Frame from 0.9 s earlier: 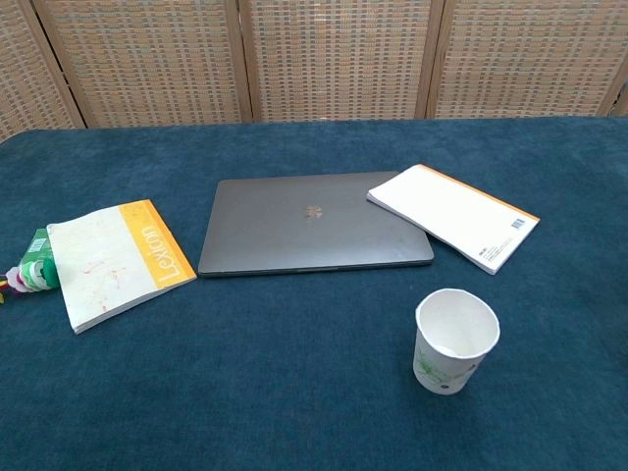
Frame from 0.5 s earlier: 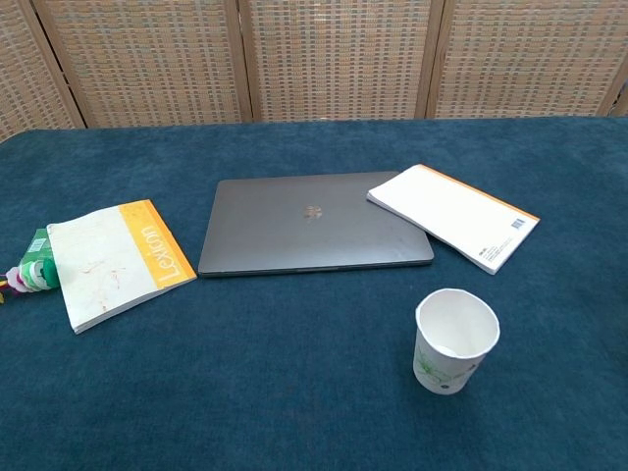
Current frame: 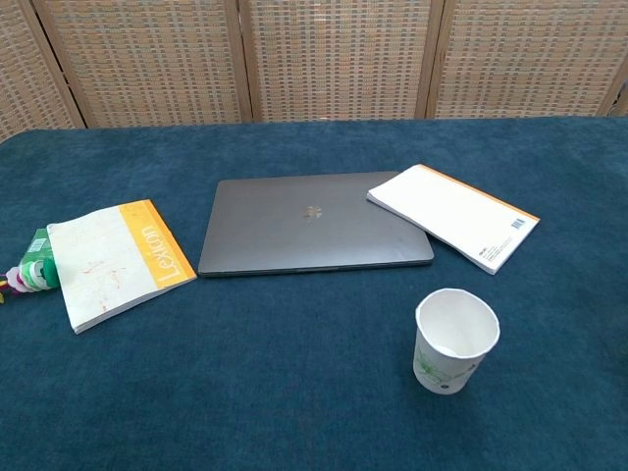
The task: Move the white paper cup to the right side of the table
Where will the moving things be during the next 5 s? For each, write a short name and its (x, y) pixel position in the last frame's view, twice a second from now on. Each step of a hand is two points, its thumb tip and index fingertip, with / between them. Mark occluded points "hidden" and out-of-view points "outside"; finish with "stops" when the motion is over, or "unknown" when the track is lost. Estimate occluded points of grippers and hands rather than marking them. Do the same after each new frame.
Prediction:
white paper cup: (454, 339) (454, 339) (454, 339) (454, 339) (454, 339) (454, 339) (455, 340) (453, 331) (462, 246) (498, 227) (528, 241)
five-fingered robot hand: outside (626, 319)/(582, 202) (592, 359)/(521, 246) (542, 369)/(468, 265) (501, 372)/(430, 264) (483, 374)/(419, 273) (479, 370)/(431, 290) (472, 357)/(437, 285) (474, 266)/(462, 203) (503, 240)/(500, 188) (534, 251)/(535, 205)

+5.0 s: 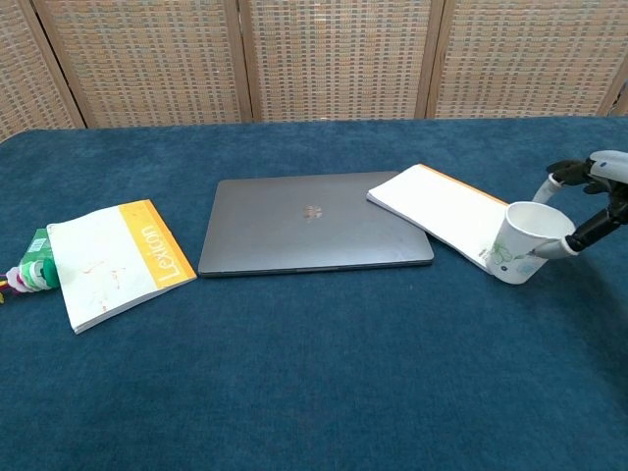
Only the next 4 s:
white paper cup: (528, 241) (574, 241) (593, 252) (598, 258) (600, 258) (595, 256) (573, 242) (562, 222) (589, 236)
five-fingered robot hand: (534, 251)/(535, 205) (589, 261)/(581, 209) (603, 267)/(588, 195) (589, 269)/(559, 212) (584, 273)/(556, 226) (576, 271)/(555, 230) (552, 247)/(542, 208) (543, 212)/(553, 176) (570, 226)/(581, 192)

